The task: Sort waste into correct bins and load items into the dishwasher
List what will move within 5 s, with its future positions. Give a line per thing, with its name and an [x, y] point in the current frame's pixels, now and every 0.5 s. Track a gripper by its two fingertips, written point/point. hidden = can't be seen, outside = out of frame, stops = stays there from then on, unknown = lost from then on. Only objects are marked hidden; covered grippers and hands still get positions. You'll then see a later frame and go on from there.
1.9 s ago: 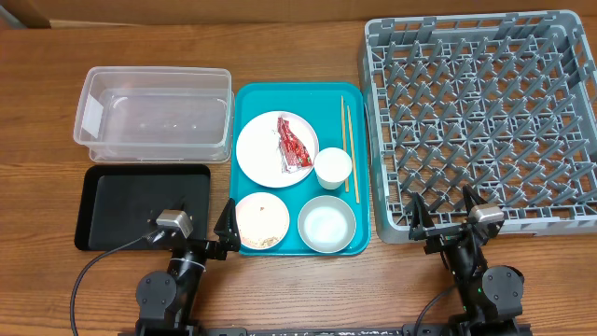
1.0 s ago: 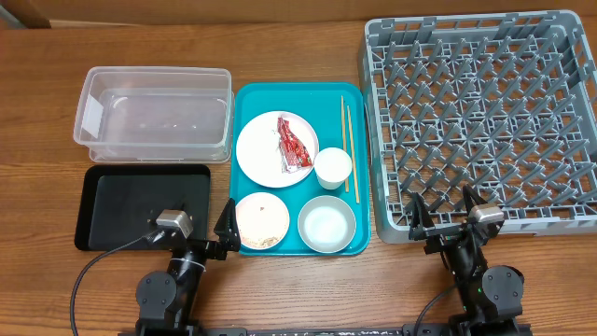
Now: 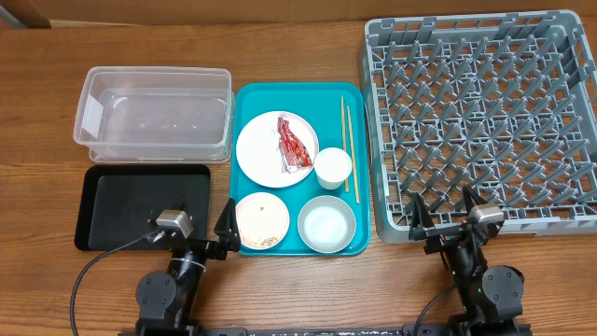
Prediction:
white cup: [333, 168] [333, 168] [333, 168] [333, 168] [333, 168] [331, 170] [330, 153] [338, 157] [343, 169] [354, 174] [362, 166]
robot's left gripper: [187, 197]/[230, 200] [199, 195]/[239, 203] [201, 197]/[243, 209] [226, 185]/[266, 183] [294, 175]/[323, 180] [315, 173]/[316, 174] [314, 142]/[314, 142] [330, 155]/[330, 155] [339, 164]/[339, 164] [352, 167]/[352, 167] [355, 159]/[355, 159]
robot's right gripper: [417, 194]/[464, 186] [398, 205]/[442, 183] [404, 213]/[445, 193] [400, 182]/[442, 174] [395, 189]/[436, 181] [395, 198]/[435, 191] [395, 196]/[435, 190] [371, 192]/[397, 161] [365, 199]/[369, 170] [367, 185]/[373, 168] [364, 193]/[375, 166]

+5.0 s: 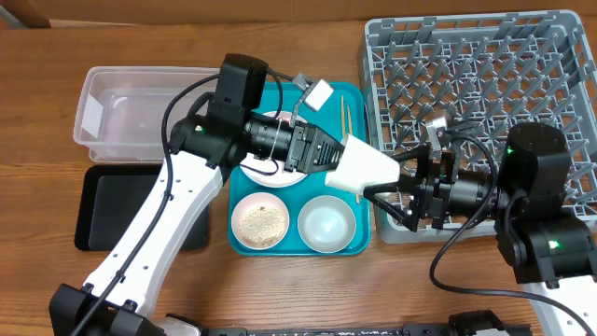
white cup: [362, 166] [387, 176] [413, 186] [430, 196] [408, 206] stops
pale pink bowl: [260, 220] [260, 220] [260, 220] [260, 220] [260, 220] [260, 220] [260, 220] [260, 220] [254, 213] [216, 195] [195, 193]
leftover rice: [261, 226] [261, 226] [261, 226] [261, 226] [261, 226] [261, 226] [261, 226] [261, 226] [256, 217] [212, 205] [179, 224]
robot's left gripper: [355, 159]/[355, 159] [354, 158]/[356, 160] [303, 171]/[323, 171] [293, 173]/[315, 175] [284, 186]/[307, 189] [281, 205]/[302, 208] [272, 209]/[290, 208] [281, 212]/[287, 212] [283, 210]/[283, 210] [229, 183]/[229, 183] [194, 177]/[194, 177]
robot's right gripper: [364, 193]/[375, 166] [366, 189]/[373, 171] [412, 200]/[437, 204] [424, 205]/[454, 215] [402, 186]/[446, 198] [420, 162]/[471, 176] [422, 168]/[474, 182] stops

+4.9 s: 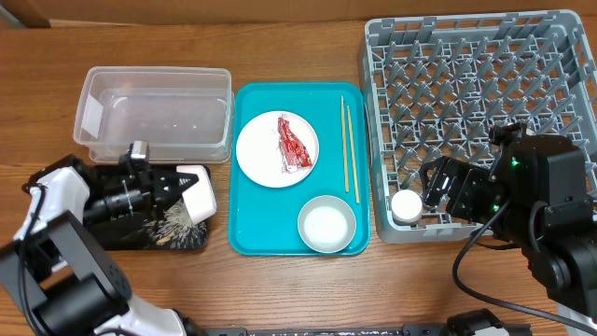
pale pink bowl: [197, 193] [189, 190] [186, 185] [206, 187] [238, 209] [255, 220] stops
red wrapper: [294, 145] [294, 145] [294, 145] [294, 145] [294, 145] [294, 145] [294, 145] [294, 145] [294, 145] [294, 145] [268, 139]
leftover rice: [179, 224] [181, 222] [181, 220] [180, 217] [180, 213] stops
robot's left gripper: [198, 178]/[198, 178] [187, 177]/[187, 176] [185, 175]/[185, 175] [208, 177]/[208, 177] [271, 215]/[271, 215] [265, 217]/[275, 217] [268, 182]/[283, 181] [261, 182]/[276, 182] [237, 179]/[261, 179] [277, 146]/[299, 148] [289, 155]/[310, 156]
robot's right gripper: [423, 171]/[474, 185] [423, 171]/[474, 185] [423, 171]/[474, 185] [423, 172]/[474, 185] [413, 181]/[463, 194] [366, 209]/[405, 212] [337, 233]/[365, 227] [350, 237]/[357, 236] [342, 220]/[369, 216] [371, 170]/[424, 167] [402, 202]/[457, 199]

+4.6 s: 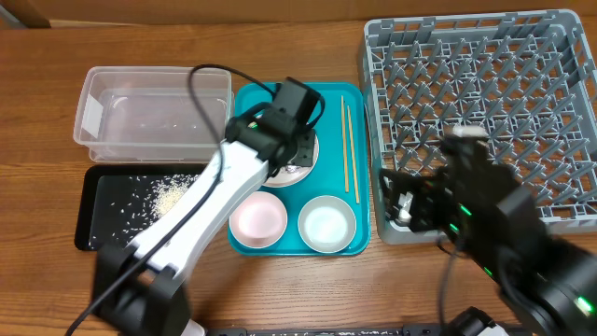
red wrapper: [294, 145] [261, 138] [229, 130] [196, 123] hidden hidden [188, 120] [188, 120] [188, 120] hidden hidden
robot's left gripper: [281, 144]/[307, 147] [294, 158]/[303, 158] [265, 112]/[265, 112] [205, 113]/[232, 108] [256, 150]/[278, 154] [256, 114]/[257, 114] [173, 121]/[203, 111] [170, 126]/[232, 130] [163, 136]/[228, 142] [175, 129]/[237, 134] [192, 123]/[249, 126]
robot's right gripper: [385, 176]/[440, 173] [401, 203]/[456, 200] [401, 203]/[456, 199] [399, 204]/[454, 201] [398, 205]/[453, 201] [398, 205]/[453, 201] [398, 204]/[452, 201] [404, 171]/[457, 175] [407, 169]/[460, 175] [413, 184]/[468, 191] [454, 154]/[511, 151]

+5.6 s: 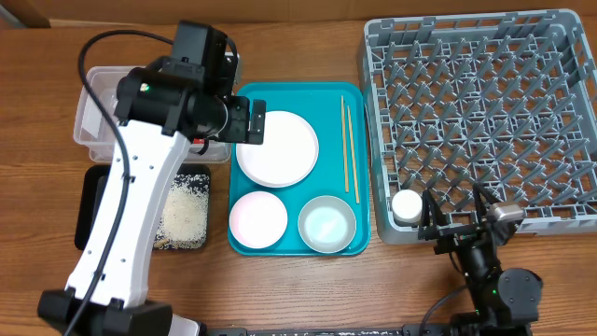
robot's left gripper: [207, 124]/[260, 127] [215, 129]/[264, 132] [217, 132]/[266, 134] [237, 117]/[289, 133] [191, 129]/[248, 141] [164, 180]/[220, 185] [179, 196]/[229, 201] stops
robot's right gripper: [426, 190]/[474, 183] [417, 194]/[462, 186] [417, 195]/[461, 186] [417, 195]/[461, 186] [417, 195]/[461, 186] [416, 195]/[461, 186] [416, 195]/[461, 186] [413, 196]/[456, 187] [409, 215]/[447, 197] [416, 173]/[460, 181] [335, 217]/[378, 213]

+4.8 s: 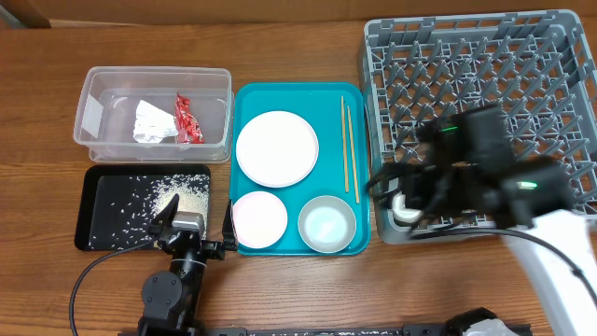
grey bowl: [326, 224] [326, 224] [326, 224] [322, 213] [381, 166] [500, 113] [529, 116] [516, 122] [499, 126] [482, 131] [465, 136]
robot's right gripper: [366, 193]/[410, 198] [331, 204]/[363, 198] [339, 212]/[356, 206] [355, 217]/[356, 216] [414, 166]/[414, 166] [544, 138]/[544, 138] [543, 137]/[543, 137] [528, 140]/[529, 140] [516, 137]/[516, 137] [492, 140]/[492, 140] [359, 140]/[398, 140]

